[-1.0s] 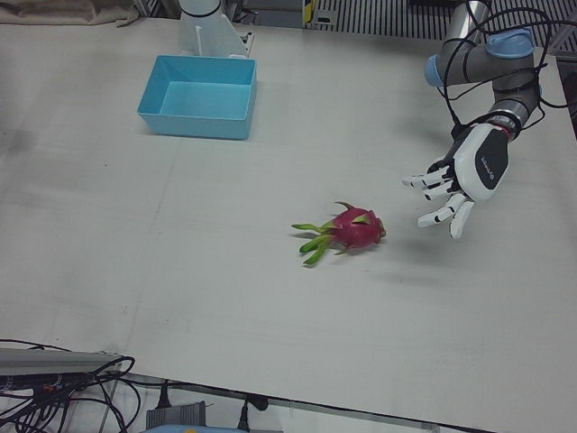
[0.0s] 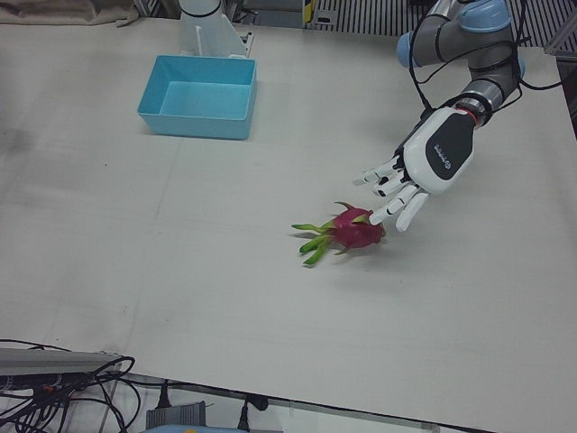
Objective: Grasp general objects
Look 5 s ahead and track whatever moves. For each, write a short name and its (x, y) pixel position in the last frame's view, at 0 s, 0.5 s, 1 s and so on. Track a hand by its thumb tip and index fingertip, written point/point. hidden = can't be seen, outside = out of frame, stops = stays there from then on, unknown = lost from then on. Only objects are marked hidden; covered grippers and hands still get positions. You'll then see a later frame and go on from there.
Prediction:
pink dragon fruit with green leaves: (346, 232) (346, 232) (346, 232) (346, 232) (346, 232) (346, 232) (358, 233) (364, 234) (363, 233) (361, 229) (359, 225)
white five-fingered robot hand: (376, 176)/(353, 182) (369, 183)/(342, 194) (361, 189)/(330, 205) (353, 196)/(317, 216) (342, 206)/(298, 222) (330, 215)/(278, 229) (344, 218)/(291, 234) (361, 219)/(306, 241) (370, 213)/(316, 241) (368, 212)/(316, 238) (363, 213)/(315, 235)

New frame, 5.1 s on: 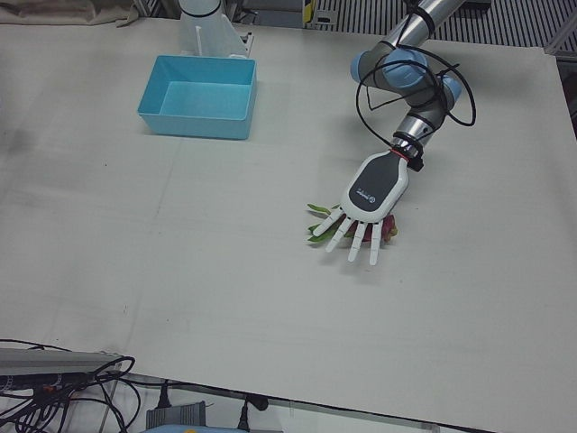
pink dragon fruit with green leaves: (359, 225) (360, 226) (361, 226) (352, 212) (342, 196) (319, 177) (292, 157) (263, 133) (232, 107) (204, 82) (212, 86)
white five-fingered robot hand: (362, 213)/(315, 235) (363, 216)/(317, 239) (362, 216)/(327, 237) (353, 202)/(320, 218) (344, 187)/(313, 198) (319, 164)/(290, 179) (289, 138)/(262, 160) (260, 113)/(234, 136) (232, 87)/(204, 107) (206, 61)/(176, 80) (200, 43)/(158, 69)

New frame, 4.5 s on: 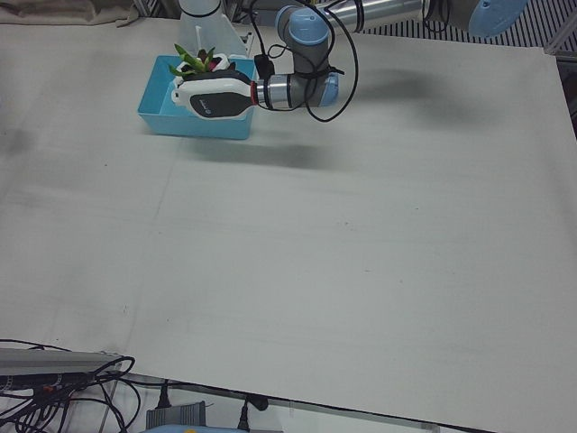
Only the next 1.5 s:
pink dragon fruit with green leaves: (204, 82) (212, 86) (220, 90) (227, 94)
white five-fingered robot hand: (206, 62)/(177, 80) (201, 44)/(159, 70) (195, 25)/(141, 59) (190, 10)/(125, 51)

